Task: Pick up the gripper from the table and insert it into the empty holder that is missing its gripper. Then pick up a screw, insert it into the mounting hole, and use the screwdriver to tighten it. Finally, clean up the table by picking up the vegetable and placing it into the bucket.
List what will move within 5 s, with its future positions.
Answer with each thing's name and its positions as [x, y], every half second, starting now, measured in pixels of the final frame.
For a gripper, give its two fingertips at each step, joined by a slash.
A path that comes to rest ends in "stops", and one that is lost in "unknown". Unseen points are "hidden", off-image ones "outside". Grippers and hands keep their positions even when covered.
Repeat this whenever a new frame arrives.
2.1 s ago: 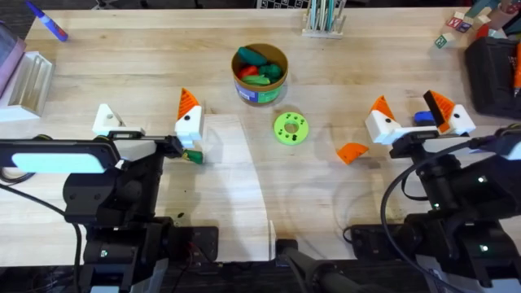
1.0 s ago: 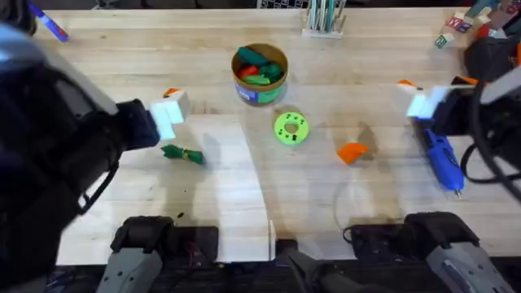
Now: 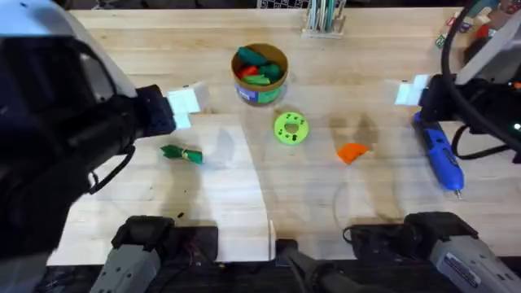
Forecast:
orange gripper finger: [352, 152] [352, 152] [352, 152] [352, 152] [352, 152] [352, 152] [352, 152] [352, 152] [352, 152] [351, 151] [333, 136]
left gripper: [114, 77]/[198, 87] [101, 32]/[210, 45] [113, 42]/[220, 64] [144, 71]/[238, 100] [173, 94]/[249, 120] [179, 99]/[250, 124] [189, 102]/[257, 134] [203, 106]/[266, 147] stops
right gripper: [402, 86]/[456, 85] [402, 86]/[456, 85] [402, 86]/[456, 85] [402, 86]/[456, 85] [402, 86]/[456, 85] [402, 86]/[456, 85] [378, 119]/[425, 106] [347, 160]/[384, 134] [344, 159]/[370, 140] [344, 155]/[358, 142] [327, 139]/[332, 133]

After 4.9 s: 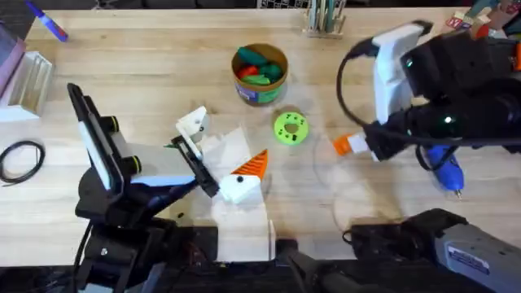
orange gripper finger: [348, 144] [274, 102] [251, 121] [234, 135] [232, 134] [225, 127] [218, 124] [220, 125] [223, 128] [224, 133] [223, 140]
left gripper: [204, 107]/[267, 149] [204, 107]/[267, 150] [217, 114]/[273, 164] [218, 115]/[273, 166] [216, 114]/[272, 164] [210, 112]/[269, 156] [201, 109]/[263, 146] [204, 109]/[264, 149] [209, 111]/[267, 156] [214, 114]/[270, 163] [219, 119]/[272, 171]
right gripper: [341, 148]/[348, 139] [269, 100]/[272, 106] [253, 117]/[256, 124] [241, 128]/[246, 137] [239, 125]/[244, 135] [231, 118]/[236, 128] [222, 114]/[227, 126] [223, 117]/[228, 128] [228, 121]/[231, 132] [229, 127]/[232, 137] [227, 133]/[231, 144]

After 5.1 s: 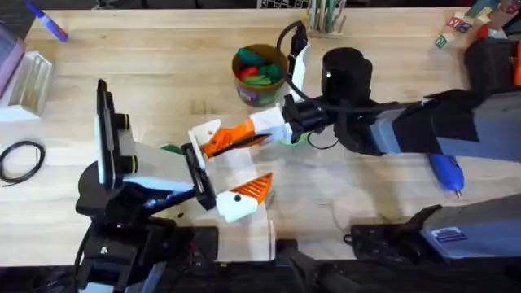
orange gripper finger: [222, 141] [222, 135] [223, 132] [230, 138] [238, 145] stops
left gripper: [220, 120]/[273, 173] [219, 118]/[272, 170] [224, 120]/[271, 168] [254, 137]/[275, 181] [263, 147]/[278, 196] [263, 147]/[278, 197] [261, 144]/[278, 193] stops
right gripper: [227, 134]/[230, 145] [223, 128]/[227, 139] [219, 122]/[224, 134] [225, 121]/[231, 130] [233, 115]/[246, 124] [265, 117]/[284, 122] [282, 137]/[297, 129] [288, 143]/[296, 135] [290, 139]/[295, 134] [287, 124]/[291, 120] [254, 95]/[259, 92]

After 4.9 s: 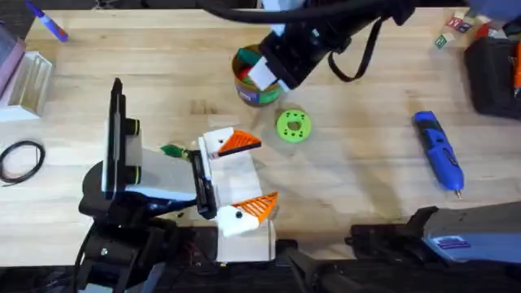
orange gripper finger: [237, 142] [237, 142] [235, 142] [234, 142] [234, 142] [234, 142] [234, 143] [236, 144] [239, 150] [241, 156] [243, 160]
left gripper: [261, 143]/[278, 192] [260, 141]/[278, 190] [259, 141]/[278, 189] [258, 141]/[278, 188] [257, 141]/[278, 188] [257, 141]/[278, 187] [258, 141]/[278, 187] [260, 141]/[277, 186] [262, 148]/[274, 178] [265, 155]/[271, 171] [267, 159]/[269, 165]
right gripper: [260, 86]/[265, 84] [229, 129]/[234, 126] [224, 138]/[229, 136] [220, 143]/[225, 141] [220, 144]/[225, 142] [219, 144]/[224, 142] [216, 144]/[225, 140] [215, 142]/[240, 129] [254, 146]/[275, 127] [294, 150]/[311, 124] [325, 141]/[345, 118]

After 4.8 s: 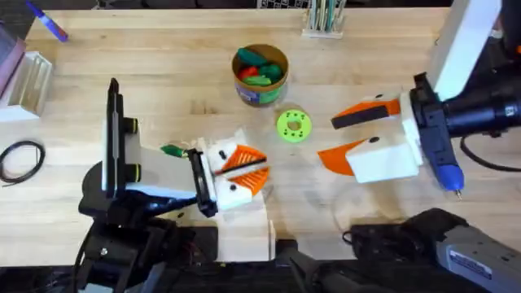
blue electric screwdriver: [440, 153] [440, 153] [440, 153] [440, 153] [439, 153] [449, 124] [449, 52] [312, 31] [238, 44] [222, 56] [215, 65]
right gripper: [317, 152]/[332, 123] [336, 124]/[364, 111] [383, 116]/[423, 115] [420, 127]/[462, 128] [417, 136]/[448, 136] [436, 105]/[461, 106] [445, 24]/[468, 28] [299, 7]/[310, 2] [212, 20]/[219, 0] [194, 39]/[200, 13] [189, 59]/[195, 30]

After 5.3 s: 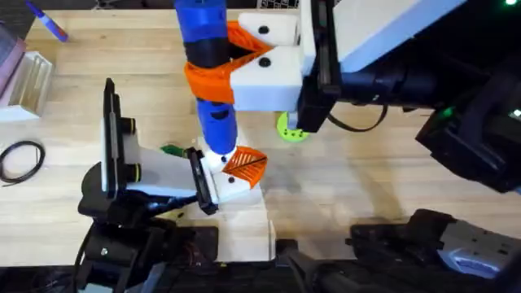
orange gripper finger: [243, 158] [243, 158] [243, 158] [243, 158] [243, 158] [243, 158] [242, 156] [239, 150] [234, 143] [224, 133] [204, 119]
small black screw: [224, 159] [224, 159] [224, 159] [224, 159] [224, 160] [224, 160] [223, 157] [220, 151] [216, 145] [206, 135] [186, 119]
blue electric screwdriver: [211, 71] [209, 77] [208, 79] [208, 80] [209, 81] [208, 81] [200, 58] [253, 72] [322, 97] [363, 109] [364, 102]
left gripper: [267, 157]/[268, 160] [267, 157]/[268, 160] [267, 157]/[268, 160] [267, 157]/[268, 160] [267, 158]/[268, 160] [267, 157]/[268, 160] [266, 154]/[267, 157] [261, 146]/[262, 149] [256, 137]/[257, 140] [244, 125]/[255, 134] [224, 108]/[256, 133]
right gripper: [186, 71]/[191, 40] [184, 72]/[189, 43] [183, 73]/[189, 43] [182, 73]/[188, 44] [185, 78]/[190, 47] [183, 79]/[188, 48] [173, 56]/[180, 19] [229, 72]/[236, 42] [301, 100]/[308, 78] [342, 117]/[350, 97] [335, 120]/[349, 89]

